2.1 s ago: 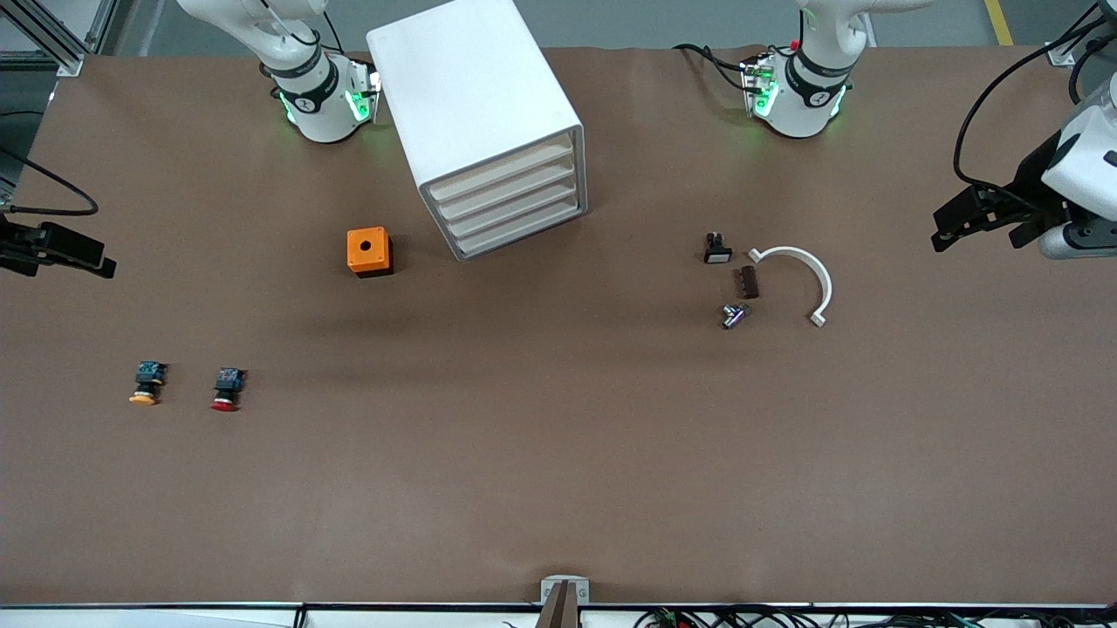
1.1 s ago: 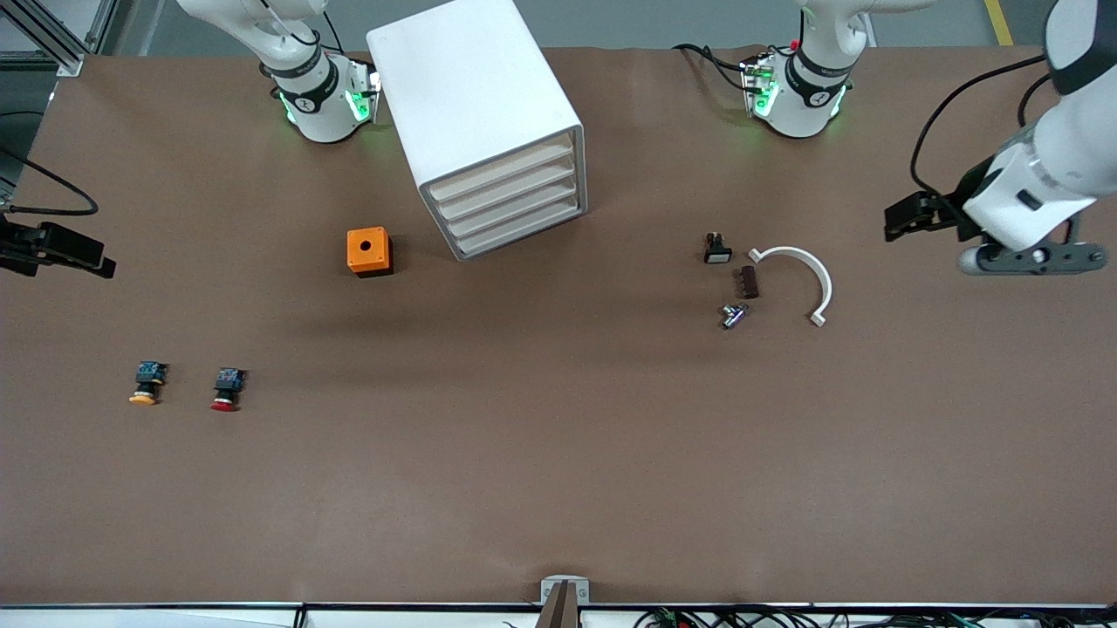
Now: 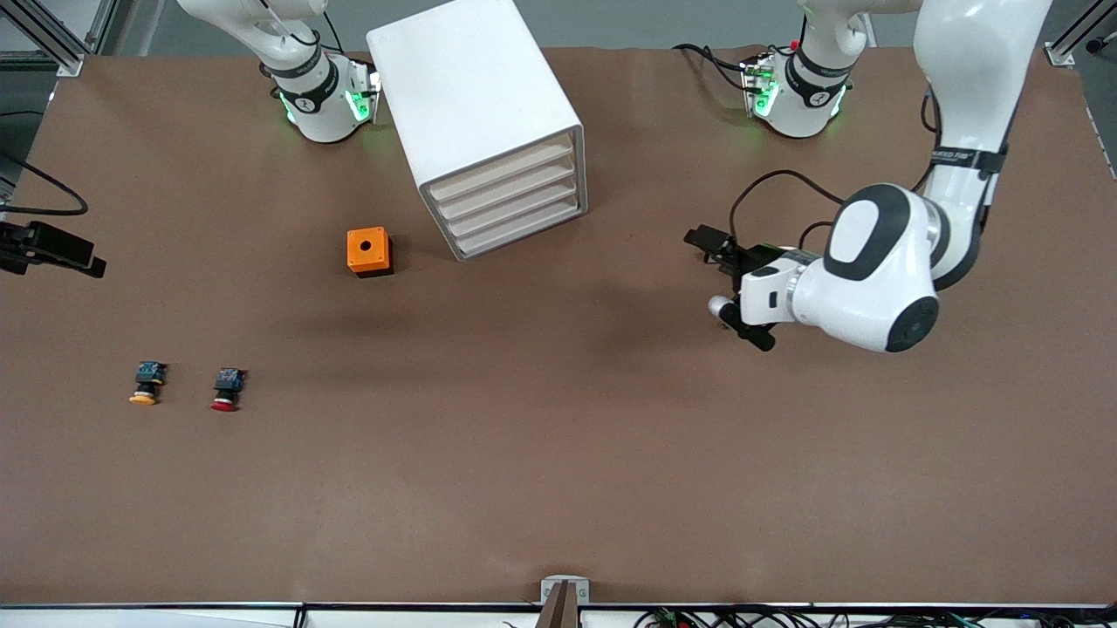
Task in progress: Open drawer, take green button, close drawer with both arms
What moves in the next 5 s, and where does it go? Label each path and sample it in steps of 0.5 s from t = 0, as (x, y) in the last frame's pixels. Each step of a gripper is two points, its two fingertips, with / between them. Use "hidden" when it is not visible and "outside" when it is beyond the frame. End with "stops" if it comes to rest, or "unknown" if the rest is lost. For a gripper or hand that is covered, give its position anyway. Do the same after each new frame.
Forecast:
white drawer: (494, 176) (494, 176) (494, 176) (494, 176) (494, 176) (494, 176) (494, 176) (494, 176) (495, 178) (507, 202) (520, 227)
green push button: hidden hidden hidden hidden hidden hidden hidden hidden hidden (516, 216) (529, 241)
robot's left gripper: (690, 237)/(722, 264) (616, 233)/(639, 258) (573, 232)/(589, 258) (529, 213)/(542, 237) (520, 209)/(529, 230) (512, 206)/(519, 223) (504, 201)/(509, 215) (504, 204)/(506, 210) (505, 210)/(507, 214) (519, 249)/(521, 253) (532, 272)/(534, 275)
robot's right gripper: (30, 268)/(101, 271) (29, 268)/(101, 270) (28, 267)/(100, 270) (27, 267)/(99, 271) (27, 267)/(99, 271) (27, 267)/(99, 271) (27, 267)/(99, 271) (27, 267)/(99, 271) (27, 268)/(99, 271) (37, 274)/(109, 275) (110, 302)/(175, 318)

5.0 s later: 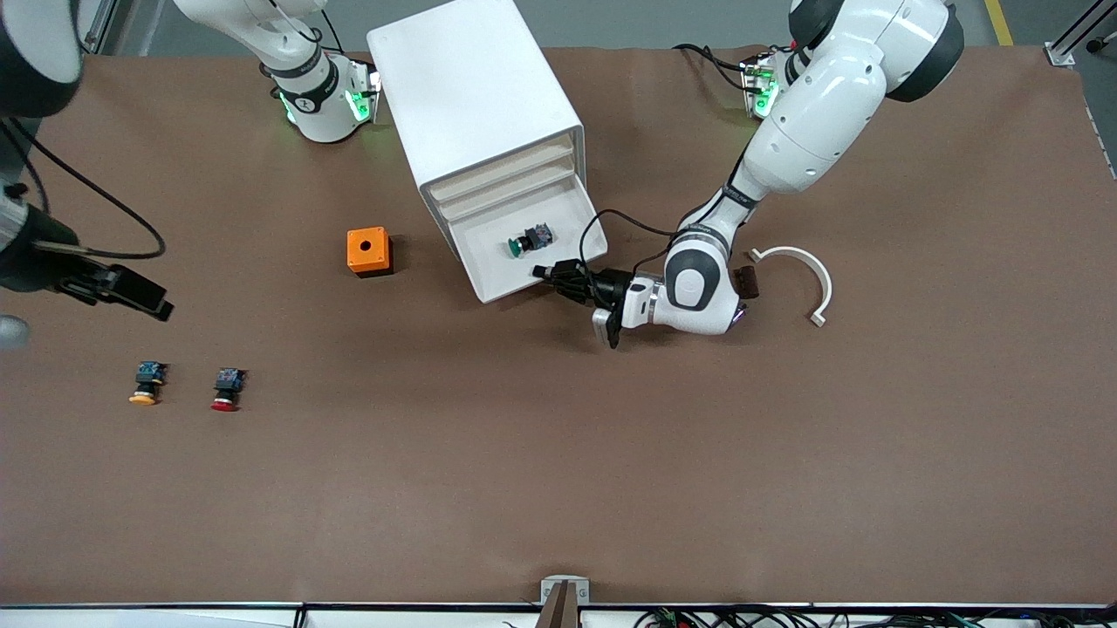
robot's left gripper: (532, 272)/(534, 275) (537, 282)/(540, 287) (561, 301)/(576, 313) (637, 338)/(668, 350) (678, 345)/(725, 354) (704, 358)/(754, 357) (704, 361)/(754, 354) (698, 359)/(747, 350) (697, 360)/(747, 350) (666, 359)/(713, 343) (660, 357)/(707, 340)
robot's right gripper: (101, 299)/(167, 314) (186, 309)/(247, 329) (296, 281)/(348, 315) (384, 256)/(428, 296) (462, 251)/(495, 294) (496, 233)/(523, 277) (513, 233)/(537, 274) (513, 230)/(536, 271) (525, 229)/(548, 268) (527, 235)/(550, 273) (534, 244)/(545, 263)

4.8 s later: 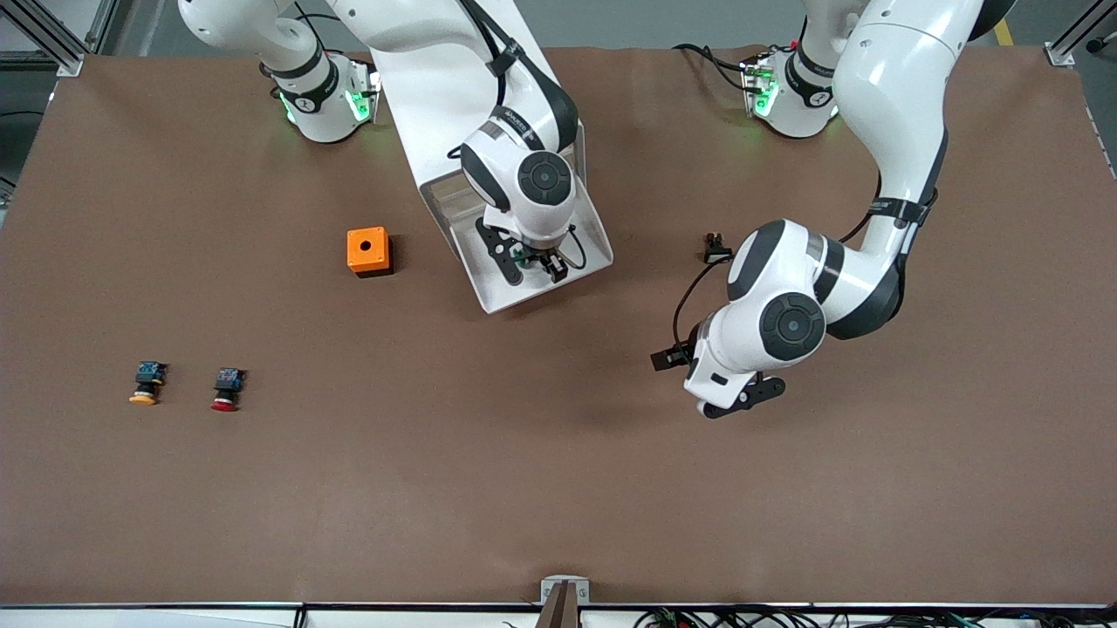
white drawer: (525, 235) (525, 235) (525, 235) (525, 235) (525, 235) (525, 235) (516, 219) (505, 197) (494, 177) stops
green push button: (534, 249) (530, 248) (481, 268) (338, 314) (278, 355) (236, 394) (261, 397) (274, 398) (281, 398) stops
robot's left gripper: (662, 358)/(710, 342) (647, 353)/(693, 334) (636, 356)/(682, 335) (602, 349)/(644, 327) (568, 321)/(610, 303) (549, 298)/(592, 283) (537, 286)/(579, 271) (519, 259)/(560, 244) (505, 246)/(545, 230) (496, 234)/(534, 217) (506, 267)/(546, 250)
robot's right gripper: (530, 239)/(548, 268) (532, 239)/(542, 257) (494, 248)/(506, 268) (345, 294)/(365, 310) (228, 349)/(252, 356) (238, 378)/(260, 383) (260, 384)/(281, 389) (271, 389)/(291, 393) (274, 390)/(294, 395) (260, 389)/(302, 398) (244, 386)/(291, 395)

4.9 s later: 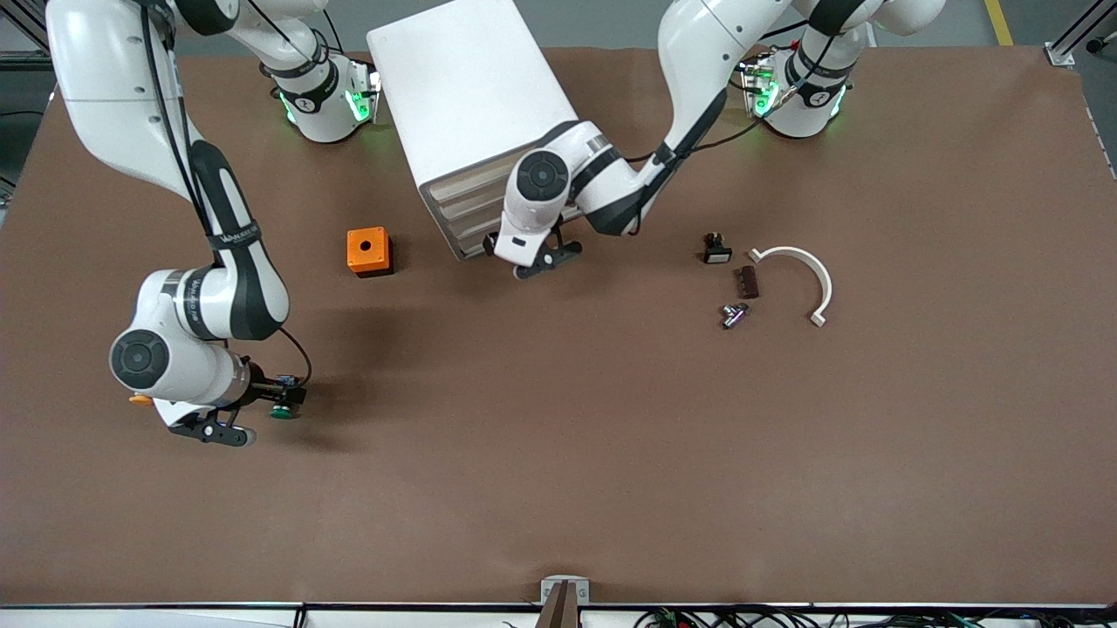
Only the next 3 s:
robot's left gripper: (499, 250)/(539, 233) (543, 317)/(586, 303) (622, 356)/(670, 347) (761, 344)/(819, 346) (881, 274)/(950, 277) (909, 226)/(982, 227) (925, 208)/(998, 207)
robot's right gripper: (250, 387)/(296, 397) (207, 366)/(260, 372) (121, 321)/(184, 324) (77, 304)/(145, 307) (64, 300)/(133, 303) (56, 297)/(125, 301) (44, 294)/(114, 298)

